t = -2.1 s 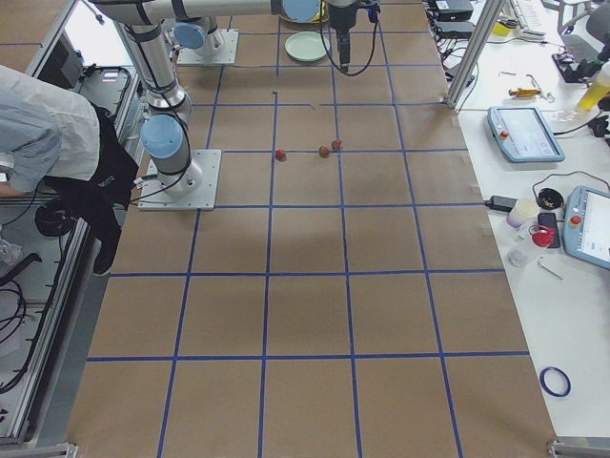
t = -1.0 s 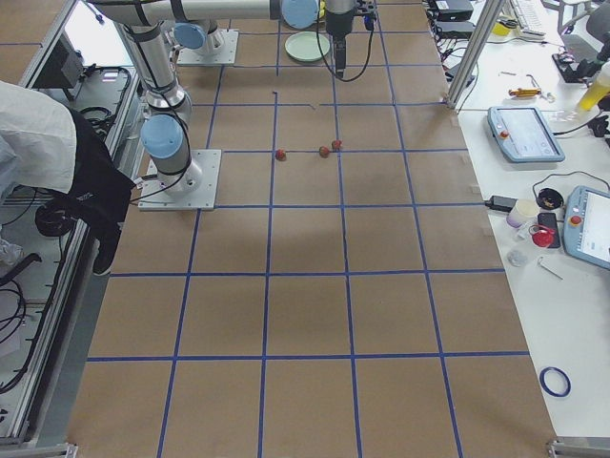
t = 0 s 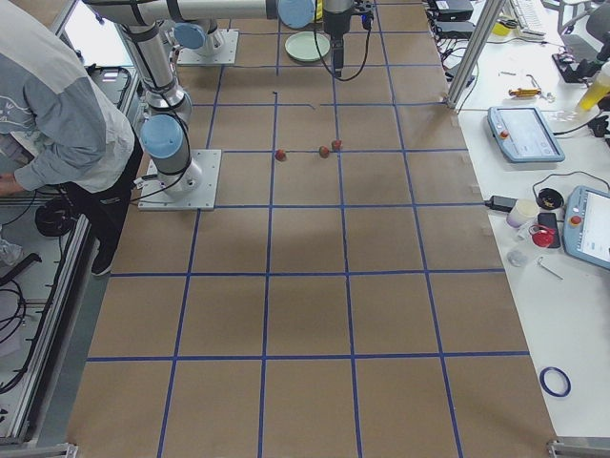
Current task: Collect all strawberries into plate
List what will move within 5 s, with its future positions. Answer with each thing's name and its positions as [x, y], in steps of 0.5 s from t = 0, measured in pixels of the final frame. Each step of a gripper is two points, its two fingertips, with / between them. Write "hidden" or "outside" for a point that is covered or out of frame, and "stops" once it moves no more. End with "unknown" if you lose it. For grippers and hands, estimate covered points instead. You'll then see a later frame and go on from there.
red strawberry: [280, 155] [280, 155] [280, 155] [280, 155] [280, 155] [280, 155] [280, 155] [291, 149] [295, 123] [297, 95] hidden
robot's right gripper: [336, 58]/[338, 76] [337, 58]/[338, 76] [333, 71]/[334, 88] [322, 101]/[324, 118] [296, 128]/[298, 144] [280, 140]/[282, 156] [275, 148]/[277, 160] [284, 148]/[285, 153] [299, 115]/[299, 120] [297, 84]/[296, 88] [297, 80]/[295, 91]

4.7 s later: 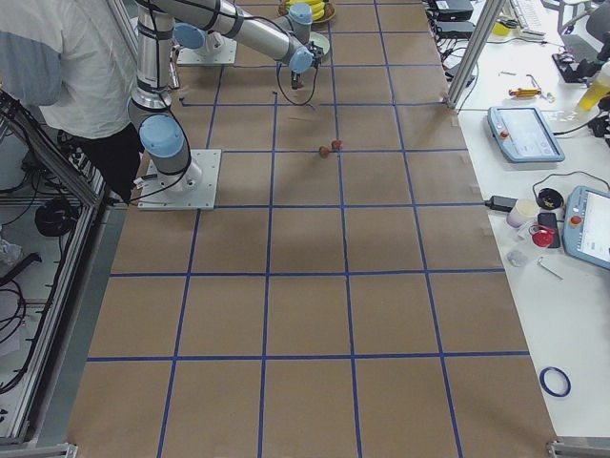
red strawberry: [336, 145] [336, 145] [336, 145] [336, 145] [336, 145] [335, 134] [333, 121] [328, 108] [312, 94] hidden hidden
robot's right gripper: [296, 83]/[295, 88] [299, 81]/[299, 96] [322, 109]/[324, 126] [327, 125]/[331, 142] [326, 135]/[331, 150] [332, 139]/[335, 148] [338, 138]/[339, 143] [326, 102]/[326, 108] [311, 90]/[310, 95] [315, 85]/[314, 100] [321, 111]/[323, 128]

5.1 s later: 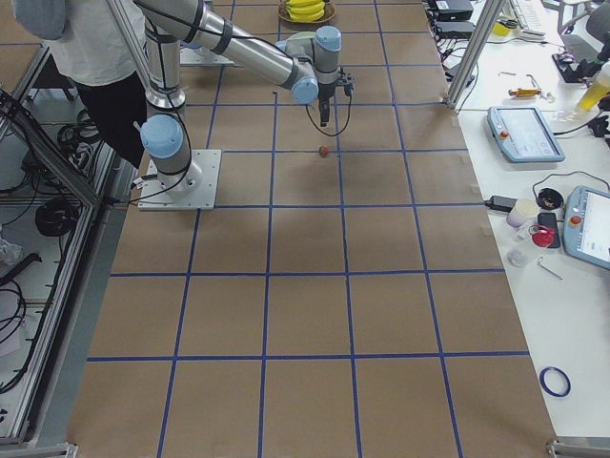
red strawberry: [324, 152] [324, 152] [324, 152] [326, 148] [333, 133] [333, 111] [317, 77] [317, 82] stops
robot's right gripper: [321, 116]/[323, 133] [315, 138]/[317, 156] [319, 140]/[321, 158] [319, 146]/[321, 160] [330, 143]/[331, 148] [333, 106]/[333, 111] [315, 75]/[313, 80] [312, 75]/[309, 82] [318, 72]/[316, 88] [329, 106]/[331, 123] [335, 85]/[341, 102]

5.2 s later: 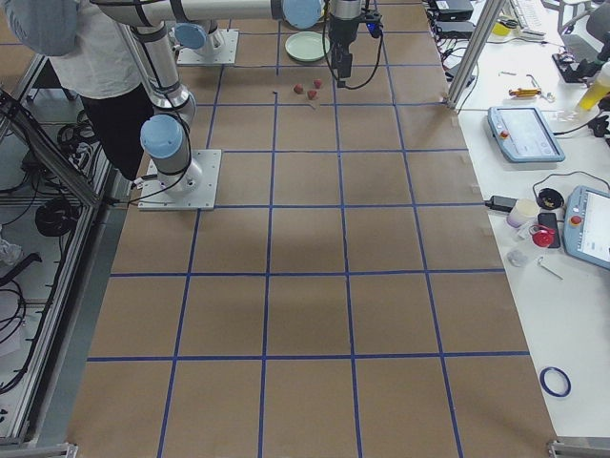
red strawberry: [317, 84] [317, 84] [317, 84] [317, 84] [317, 84] [317, 84] [317, 84] [319, 74] [322, 60] [316, 56] [306, 54]
robot's left gripper: outside/[328, 1] outside/[328, 0] outside/[327, 4] [328, 3]/[326, 15] [324, 48]/[324, 60] [318, 70]/[319, 81] [318, 76]/[319, 86] [318, 81]/[319, 85] [324, 61]/[324, 67] [311, 39]/[310, 44] [304, 36]/[302, 46]

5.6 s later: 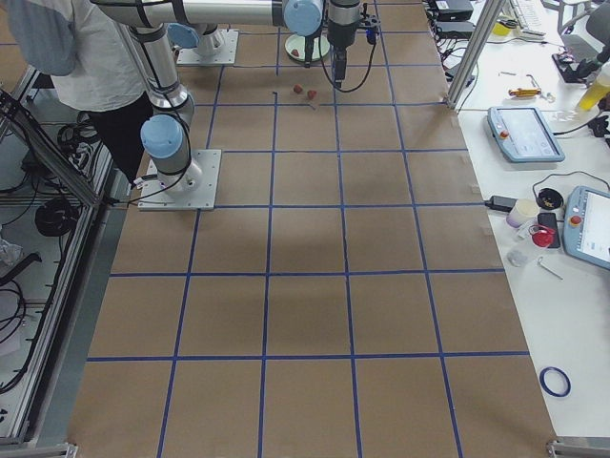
red strawberry: [298, 89] [298, 89] [299, 88] [305, 81] [308, 73] [309, 64] [310, 56] hidden hidden hidden hidden
red strawberry: [312, 94] [312, 94] [312, 94] [312, 94] [312, 94] [312, 94] [312, 94] [312, 94] [312, 94] [310, 84] [307, 66]
robot's left gripper: [309, 52]/[308, 64] [299, 72]/[298, 83] [298, 81]/[297, 91] [301, 83]/[300, 88] [316, 51]/[315, 56] [307, 39]/[305, 44] [312, 43]/[311, 56] [316, 74]/[318, 86] [312, 87]/[313, 98] [312, 91]/[313, 98] [320, 75]/[320, 80]

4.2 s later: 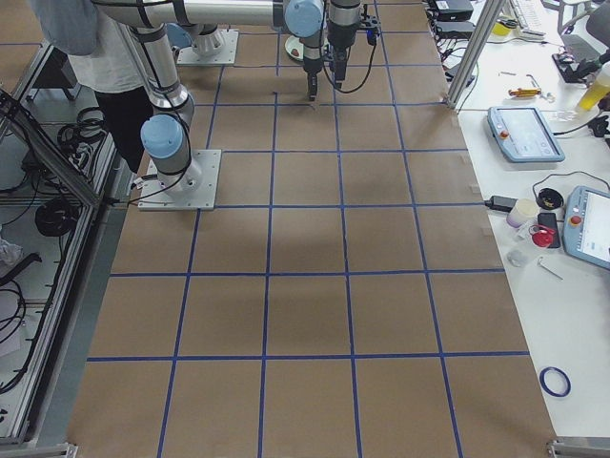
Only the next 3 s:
red strawberry: [312, 94] [309, 75] [306, 57] [303, 39] stops
robot's left gripper: [311, 90]/[312, 99] [314, 88]/[315, 93] [324, 57]/[324, 61] [312, 39]/[311, 43] [321, 20]/[318, 31] outside/[331, 7] outside

